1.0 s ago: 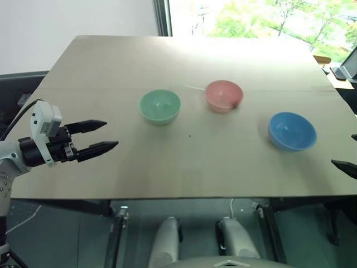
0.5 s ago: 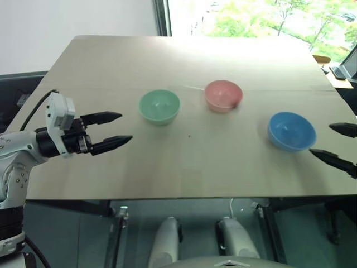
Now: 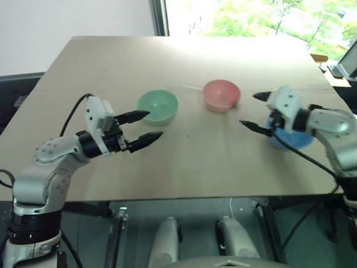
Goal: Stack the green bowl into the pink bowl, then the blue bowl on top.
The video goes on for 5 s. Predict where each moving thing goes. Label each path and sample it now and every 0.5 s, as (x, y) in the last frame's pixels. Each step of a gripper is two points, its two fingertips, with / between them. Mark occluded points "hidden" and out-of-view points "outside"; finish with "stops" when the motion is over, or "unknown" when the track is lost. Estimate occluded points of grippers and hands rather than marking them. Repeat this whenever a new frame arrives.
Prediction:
pink bowl: (223, 97) (224, 95) (225, 94) (224, 115) (225, 120) stops
green bowl: (160, 107) (160, 107) (160, 107) (160, 107) (160, 107) (160, 106) (165, 105) (188, 95) (219, 97) (230, 103) (231, 118)
left gripper: (150, 112)/(163, 132) (151, 118)/(167, 138) (149, 123)/(166, 144) (152, 124)/(168, 144) (145, 116)/(159, 135) (150, 108)/(157, 122) (163, 115)/(166, 124) (186, 112)/(189, 118) (210, 115)/(212, 121) (218, 119)/(219, 125) (226, 111)/(218, 128)
right gripper: (252, 95)/(239, 121) (230, 99)/(223, 116) (221, 108)/(218, 113) (221, 127)/(221, 146) (231, 111)/(225, 138) (255, 105)/(240, 134) (263, 105)/(246, 135) (267, 103)/(248, 132) (285, 114)/(265, 140) (314, 132)/(291, 152) (306, 131)/(285, 153)

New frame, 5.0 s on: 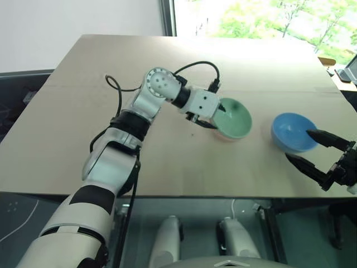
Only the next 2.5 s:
green bowl: (231, 118) (223, 117) (226, 118) stops
blue bowl: (292, 132) (292, 132) (293, 123) (283, 111) (255, 113) (230, 115)
left gripper: (226, 111)/(218, 128) (190, 103)/(193, 131) (173, 119)/(179, 147) (168, 122)/(177, 147) (161, 121)/(174, 145) (148, 121)/(167, 141)
right gripper: (306, 131)/(285, 153) (289, 129)/(271, 147) (280, 130)/(276, 134) (276, 118)/(270, 124) (270, 115)/(261, 130) (281, 116)/(266, 137)

